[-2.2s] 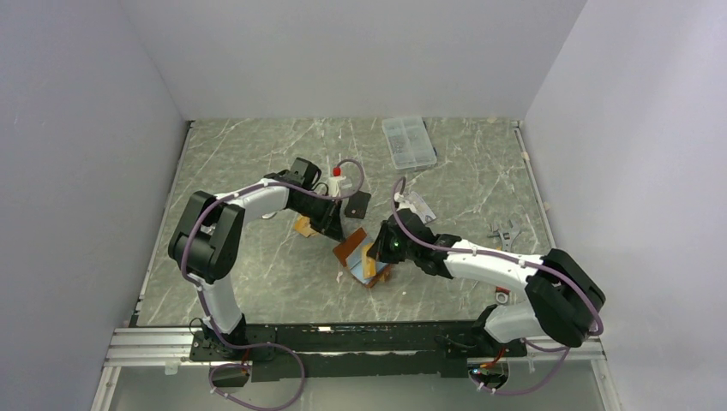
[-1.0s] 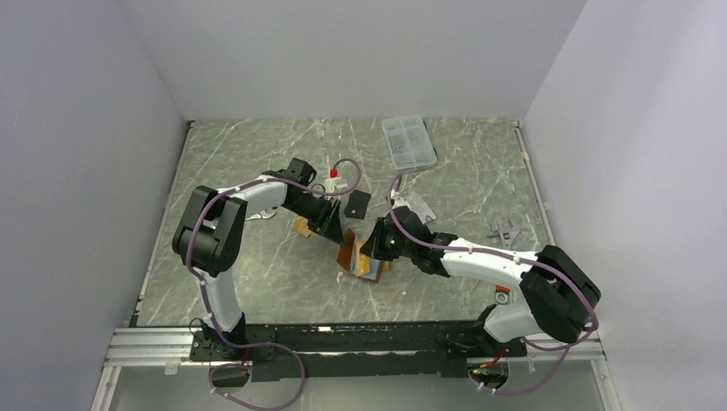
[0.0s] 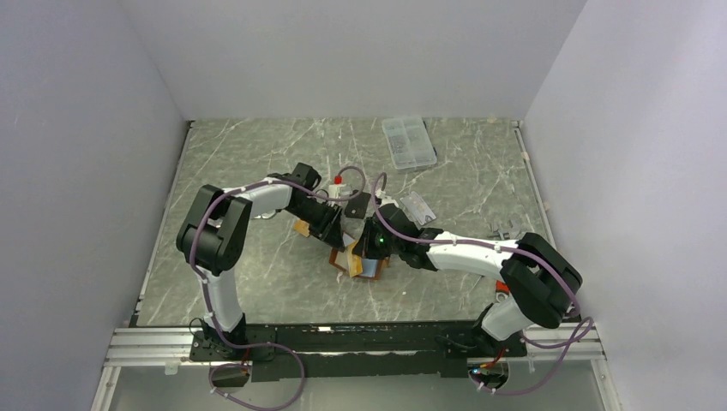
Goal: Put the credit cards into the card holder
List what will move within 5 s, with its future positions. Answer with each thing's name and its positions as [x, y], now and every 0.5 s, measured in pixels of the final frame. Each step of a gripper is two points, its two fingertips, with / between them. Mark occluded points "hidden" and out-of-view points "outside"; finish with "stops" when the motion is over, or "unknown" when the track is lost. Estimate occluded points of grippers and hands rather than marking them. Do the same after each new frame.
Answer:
orange credit card: [354, 260] [371, 266] [379, 273] [385, 279] stops
robot's right gripper: [354, 250]/[354, 250] [371, 256]/[371, 256] [385, 269]/[385, 269] [386, 270]/[387, 270] [387, 271]/[387, 271] [386, 273]/[386, 273] [386, 275]/[386, 275] [385, 277]/[385, 277] [384, 278]/[384, 278] [382, 276]/[382, 276] [382, 272]/[382, 272]

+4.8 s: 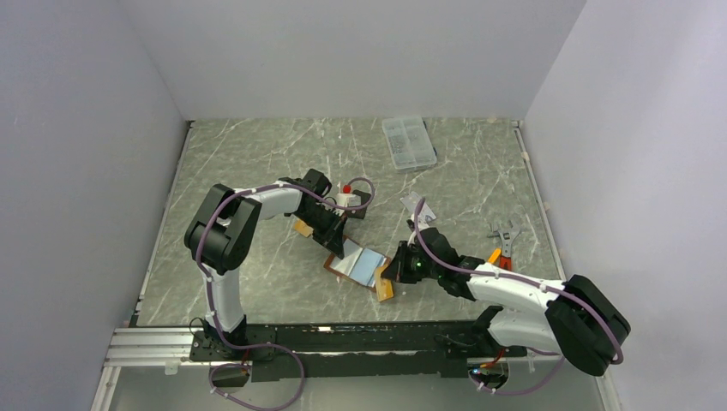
brown card holder with blue sleeves: [358, 265] [358, 265] [359, 265] [359, 265] [359, 265] [359, 265] [360, 266] [369, 253] stops
orange credit card: [384, 284] [382, 281] [376, 273] [370, 268] [365, 267] [360, 265] [368, 265] [378, 255] [379, 247] [375, 249] [373, 252]
robot's right gripper: [383, 274]/[383, 274] [380, 269]/[380, 269] [372, 262]/[373, 262] [367, 260]/[367, 260] [358, 254]/[359, 254] [357, 256]/[357, 256] [365, 258]/[365, 258] [380, 245]/[380, 245] [383, 237]/[383, 237] [378, 241]/[379, 241] [371, 245]/[378, 247]

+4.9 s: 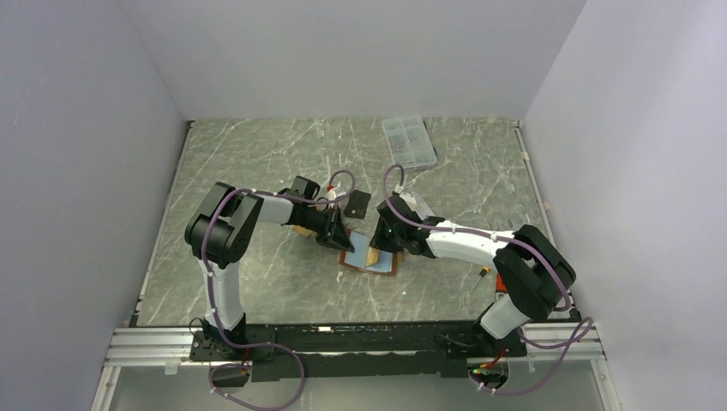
robot's right gripper: [371, 243]/[376, 245] [375, 250]/[380, 251] [378, 248]/[378, 249] [376, 245]/[376, 245] [372, 245]/[372, 245] [377, 251]/[377, 251] [377, 249]/[377, 249] [374, 249]/[374, 249] [372, 251]/[372, 251] [367, 255]/[368, 255] [367, 257]/[368, 257]

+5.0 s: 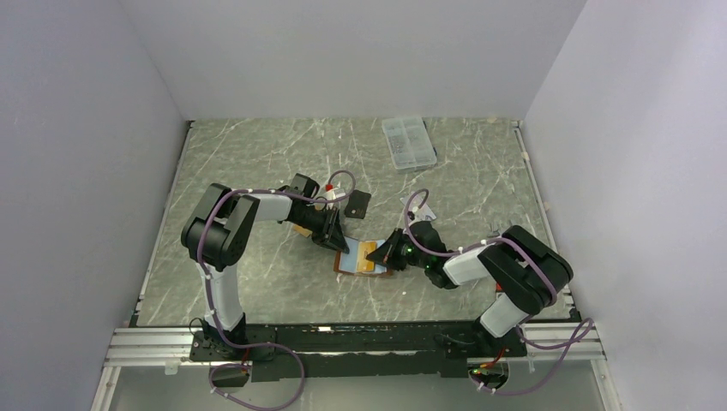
robot's left gripper: [348, 252]/[349, 251] [347, 251]/[349, 251] [347, 251]/[349, 251] [347, 251]/[349, 251] [347, 251]/[349, 251] [347, 251]/[349, 251] [347, 252]/[348, 251] [346, 252]/[348, 252] [339, 244]/[352, 246] [320, 226]/[334, 239] [305, 193]/[316, 212]

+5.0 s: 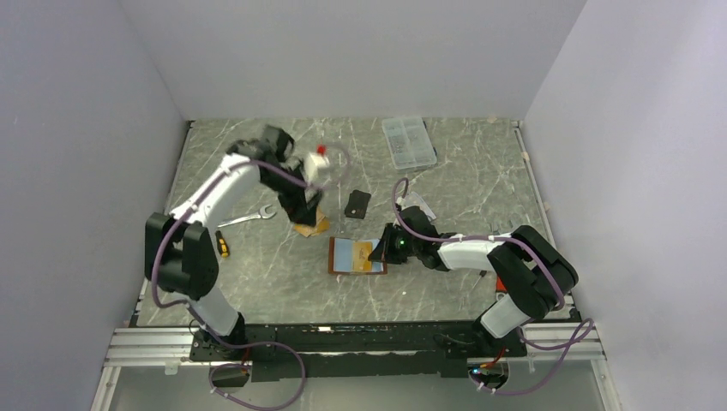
orange credit card: [362, 257] [362, 257] [363, 257] [362, 254] [359, 257] [357, 257] [352, 257] [351, 257] [350, 257] [346, 258] [345, 258]
robot's left gripper: [307, 204]/[316, 225] [328, 240]/[329, 243] [330, 245]/[330, 247] stops
robot's right gripper: [371, 257]/[371, 257] [371, 257]/[371, 257] [371, 257]/[371, 257] [370, 254]/[370, 254] [366, 257]/[366, 257] [365, 257]/[365, 258] [357, 256]/[357, 256] [362, 252]/[367, 254] [362, 253]/[362, 253] [354, 255]/[354, 255] [356, 254]/[356, 254]

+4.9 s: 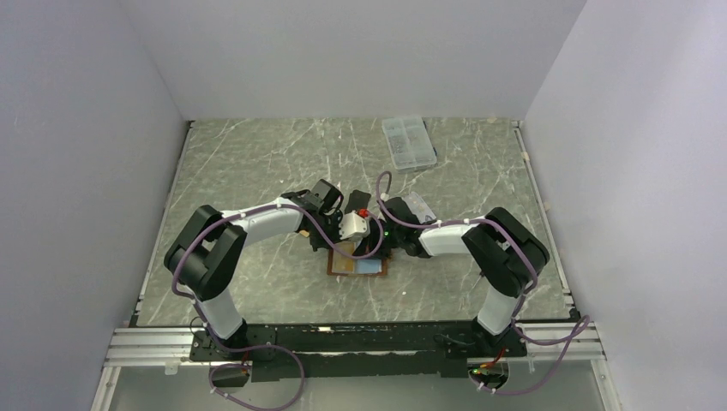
robot's left gripper: [330, 247]/[330, 248] [331, 248]/[331, 248] [331, 248]/[331, 249] [330, 233]/[331, 238] [336, 200]/[339, 204] [343, 195]/[345, 199] [350, 204]/[352, 208] [354, 202]/[356, 206] [355, 203]/[356, 207] [356, 207]/[357, 211] [357, 213]/[358, 216]
robot's right gripper: [354, 255]/[354, 255] [359, 252]/[359, 252] [356, 256]/[357, 256] [364, 239]/[372, 242] [366, 199]/[376, 203] [365, 193]/[375, 199] [363, 192]/[371, 199] [363, 195]/[370, 202] [364, 201]/[368, 207] stops

